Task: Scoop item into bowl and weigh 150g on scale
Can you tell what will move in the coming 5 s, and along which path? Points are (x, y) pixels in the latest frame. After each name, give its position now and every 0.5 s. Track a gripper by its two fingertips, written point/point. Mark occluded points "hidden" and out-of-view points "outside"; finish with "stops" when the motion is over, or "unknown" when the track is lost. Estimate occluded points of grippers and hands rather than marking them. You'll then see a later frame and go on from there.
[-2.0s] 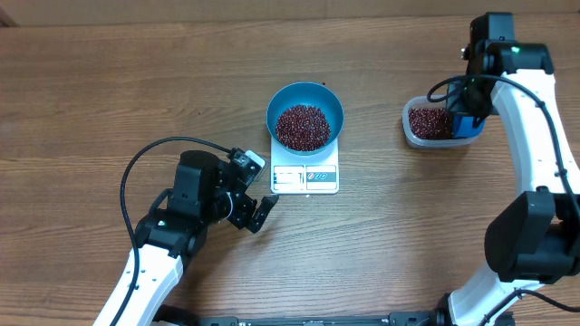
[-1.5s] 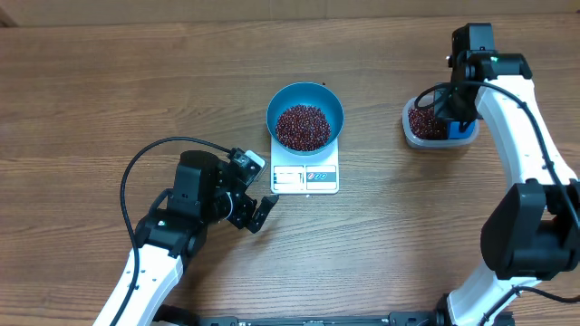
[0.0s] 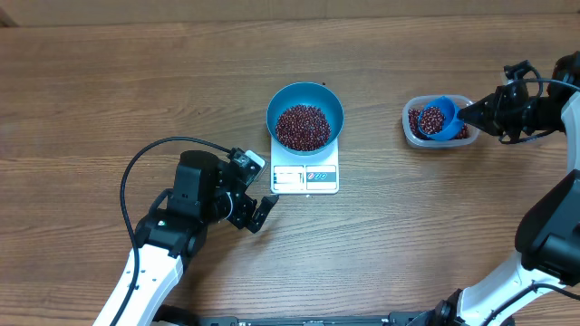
blue plastic scoop: (446, 118) (439, 110) (365, 95) (324, 101) (315, 106) stops
robot's right gripper: (460, 116)/(460, 116) (454, 107)/(454, 107) (378, 92)/(378, 92) (330, 100)/(330, 100) (322, 102)/(322, 102) (319, 104)/(319, 104) (315, 105)/(315, 105) stops

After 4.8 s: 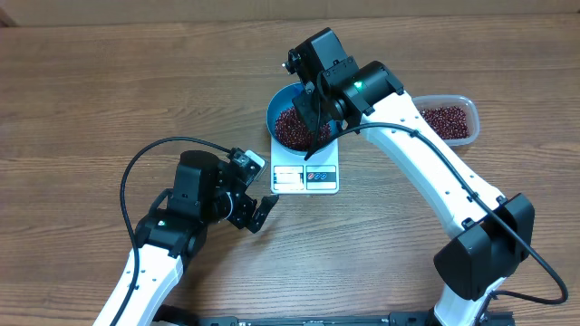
blue plastic scoop: (311, 105) (311, 105) (311, 105) (310, 104) (309, 104) (309, 103) (308, 102) (332, 65) (405, 88) (461, 107) (450, 113)
robot's right gripper: (313, 104)/(313, 104) (311, 105)/(311, 105) (314, 104)/(314, 104) (314, 103)/(314, 103) (314, 103)/(314, 103) (314, 103)/(314, 103) (314, 103)/(314, 103) (341, 71)/(341, 71) (446, 79)/(446, 79) (461, 107)/(461, 107) (452, 114)/(452, 114)

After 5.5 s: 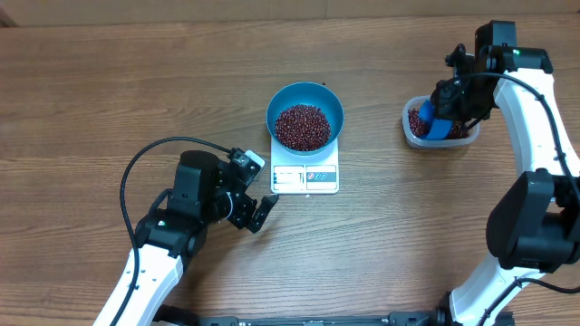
blue plastic scoop: (439, 119) (443, 114) (439, 104) (380, 103) (331, 101) (318, 97) (316, 94) stops
robot's right gripper: (436, 114)/(436, 114) (448, 109)/(448, 109) (450, 102)/(450, 102) (398, 87)/(398, 87) (335, 101)/(335, 101) (319, 100)/(319, 100) (319, 97)/(319, 97) stops

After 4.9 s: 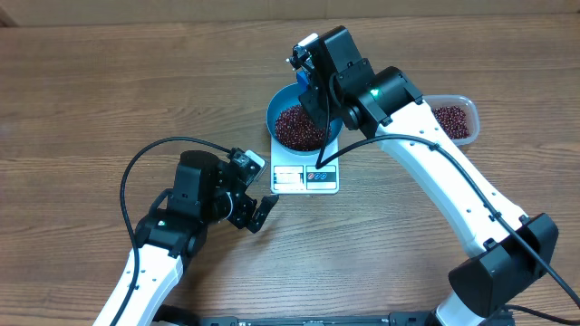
blue plastic scoop: (314, 91) (314, 90) (314, 90) (314, 83) (408, 83) (449, 100) (449, 114) (444, 118) (439, 118) (444, 116) (431, 112)
robot's right gripper: (318, 94)/(318, 94) (317, 93)/(317, 93) (317, 93)/(317, 93) (321, 91)/(321, 91) (417, 75)/(417, 75) (457, 101)/(457, 101) (451, 110)/(451, 110) (444, 115)/(444, 115) (437, 115)/(437, 115) (439, 114)/(439, 114) (452, 108)/(452, 108)

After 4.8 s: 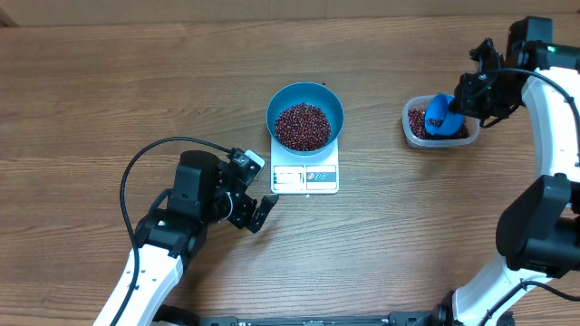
blue plastic scoop: (447, 114) (408, 108) (370, 102) (338, 96) (331, 94) (325, 91) (319, 89) (317, 88) (314, 88) (341, 84) (445, 80)
robot's right gripper: (452, 108)/(452, 108) (456, 102)/(456, 102) (406, 96)/(406, 96) (342, 98)/(342, 98) (325, 97)/(325, 97) (326, 94)/(326, 94) (322, 94)/(322, 94) (318, 95)/(318, 95) (319, 96)/(319, 96) (338, 84)/(338, 84) (467, 89)/(467, 89)

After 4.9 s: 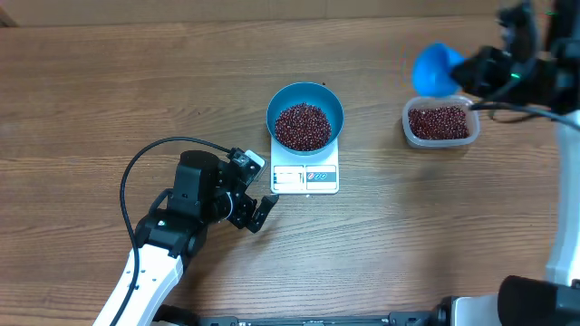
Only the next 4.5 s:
blue plastic scoop: (442, 70) (458, 122) (443, 149) (428, 177) stops
robot's right gripper: (455, 75)/(455, 75) (475, 126)/(475, 126) (435, 174)/(435, 174) (428, 172)/(440, 183) (442, 166)/(473, 193) (477, 118)/(518, 143) (409, 111)/(459, 113) (405, 78)/(459, 78) (428, 127)/(482, 124) (419, 173)/(468, 169)

